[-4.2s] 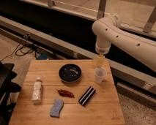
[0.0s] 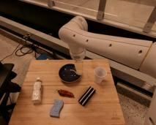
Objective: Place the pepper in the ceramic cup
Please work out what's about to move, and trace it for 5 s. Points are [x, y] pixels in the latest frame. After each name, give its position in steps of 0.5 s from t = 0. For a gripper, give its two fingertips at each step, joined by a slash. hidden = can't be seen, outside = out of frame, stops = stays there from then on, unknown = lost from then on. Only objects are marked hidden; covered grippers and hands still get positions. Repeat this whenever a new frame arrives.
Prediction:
robot's right gripper: [80, 74]/[81, 57] [77, 76]/[77, 59] [72, 88]/[73, 71] [68, 91]/[70, 74] [65, 91]/[68, 75] [62, 93]/[65, 77] [62, 94]/[66, 79] [62, 95]/[67, 80] [64, 105]/[69, 90] [66, 108]/[69, 93] [66, 108]/[70, 93]

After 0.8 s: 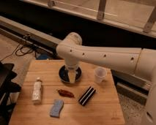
robot's right gripper: [73, 82]/[74, 65] [70, 91]/[72, 73] [66, 91]/[68, 74] [62, 93]/[65, 76] [62, 94]/[66, 78] [62, 94]/[67, 79] [63, 100]/[68, 85] [65, 109]/[69, 94] [65, 106]/[69, 91] [66, 107]/[70, 92] [66, 106]/[71, 92]

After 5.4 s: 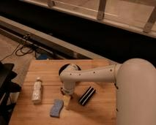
dark red pepper: [66, 94] [68, 90] [70, 87] [72, 83] [74, 79] [76, 76] [78, 72] [80, 69] [82, 65] [84, 62] [88, 61]
robot's right gripper: [66, 106]/[71, 92] [68, 101]/[70, 96] [68, 96]/[69, 95] [67, 89]/[67, 88] [67, 86]/[67, 85] [69, 77]/[70, 76] [76, 73]/[76, 72] [81, 70]/[81, 70] [85, 69]/[85, 67] [90, 66]/[91, 64] [95, 65]/[96, 63]

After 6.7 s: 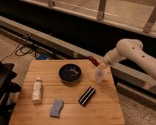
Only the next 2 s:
dark red pepper: [94, 62] [99, 66] [100, 69] [98, 70] [97, 70]
robot's right gripper: [99, 67]/[100, 66] [105, 72]/[106, 70] [102, 77]/[105, 71] [100, 80]/[105, 69] [100, 76]/[106, 64]

